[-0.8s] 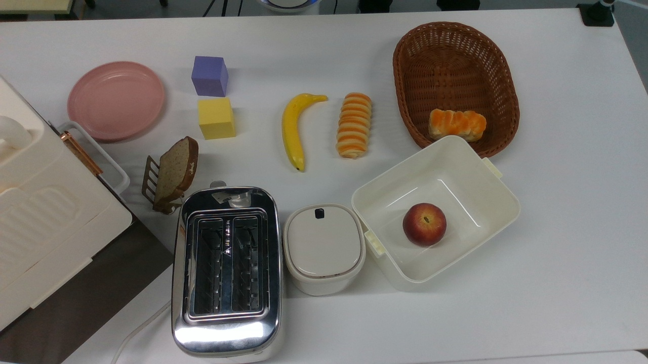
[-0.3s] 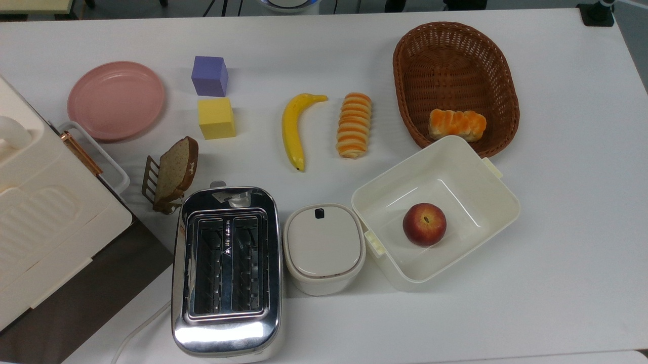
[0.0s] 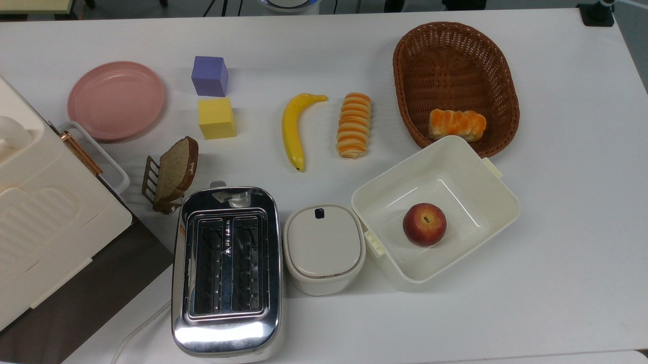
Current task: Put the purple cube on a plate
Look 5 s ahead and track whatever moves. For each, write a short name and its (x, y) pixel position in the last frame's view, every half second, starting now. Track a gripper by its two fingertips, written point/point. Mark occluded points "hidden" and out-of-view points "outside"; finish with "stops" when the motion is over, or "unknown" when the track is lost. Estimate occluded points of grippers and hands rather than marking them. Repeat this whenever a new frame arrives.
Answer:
gripper: outside outside (213, 11)/(260, 18) outside/(236, 7) (202, 22)/(244, 31) (205, 31)/(247, 39) (206, 38)/(247, 46) (182, 36)/(220, 47) (174, 61)/(213, 72) (171, 58)/(210, 70) (177, 56)/(216, 67)

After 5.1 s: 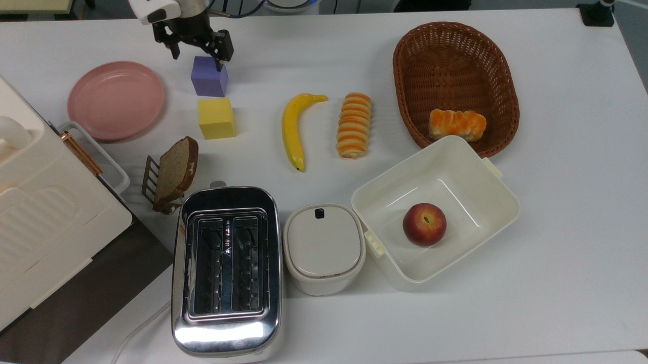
purple cube: (210, 76) (210, 76) (210, 76) (210, 76) (207, 77) (173, 57) (146, 67) (126, 79) (119, 80) (120, 88) (121, 93)
gripper: (179, 57)/(218, 68) (184, 59)/(225, 69) (187, 63)/(227, 70) (190, 74)/(230, 79) (197, 78)/(221, 82) (163, 57)/(188, 64) (120, 56)/(144, 67) (115, 78)/(137, 88) (108, 77)/(130, 89) (100, 70)/(134, 89) (117, 71)/(155, 88)

